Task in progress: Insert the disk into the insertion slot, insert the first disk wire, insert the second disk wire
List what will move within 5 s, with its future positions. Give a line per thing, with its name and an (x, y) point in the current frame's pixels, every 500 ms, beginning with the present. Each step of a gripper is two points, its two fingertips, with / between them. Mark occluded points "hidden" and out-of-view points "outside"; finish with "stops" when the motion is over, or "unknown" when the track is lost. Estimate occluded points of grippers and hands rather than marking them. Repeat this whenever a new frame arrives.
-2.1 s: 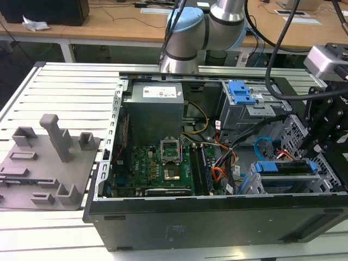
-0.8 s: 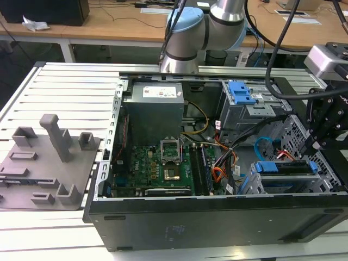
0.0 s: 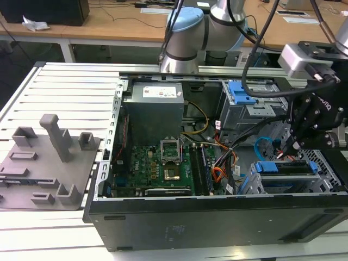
gripper: (289, 148)/(289, 149) (285, 148)/(285, 149) (285, 148)/(285, 149) (285, 148)/(285, 149) (285, 148)/(285, 149) (282, 143)/(288, 154) (282, 143)/(289, 155) (282, 143)/(291, 155) (284, 140)/(293, 152) (281, 136)/(290, 147) (278, 130)/(286, 141)

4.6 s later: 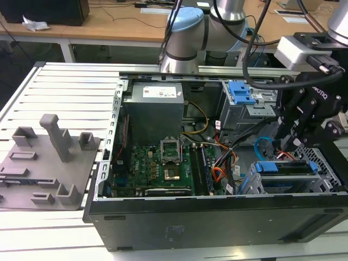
gripper: (280, 134)/(289, 145) (278, 130)/(286, 141) (278, 130)/(287, 141) (278, 131)/(287, 142) (278, 133)/(286, 144) (277, 134)/(285, 145) (275, 138)/(281, 148) (274, 138)/(281, 149) (277, 142)/(279, 145) (277, 143)/(279, 145) (278, 145)/(280, 148)

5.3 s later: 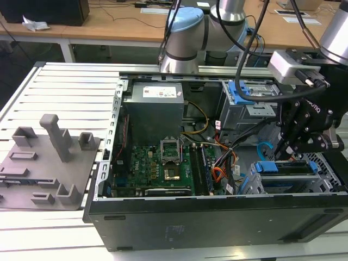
blue SATA cable: (266, 150) (270, 150) (273, 149) (277, 148) (277, 148) (277, 148) (277, 148) (277, 149) stops
gripper: (281, 150)/(283, 153) (285, 153)/(287, 156) (293, 153)/(295, 155) (297, 153)/(299, 155) (299, 153)/(301, 155) (298, 153)/(300, 155) (298, 153)/(300, 155) (295, 153)/(297, 156) (291, 152)/(293, 155) (292, 154)/(293, 157) (290, 156)/(292, 159)

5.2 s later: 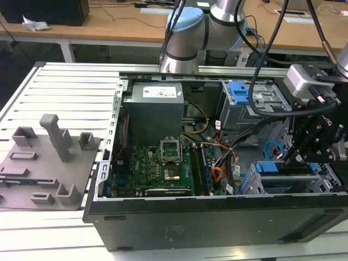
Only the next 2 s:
gripper: (290, 157)/(292, 160) (290, 158)/(292, 161) (289, 156)/(292, 162) (292, 153)/(295, 159) (297, 146)/(300, 152)

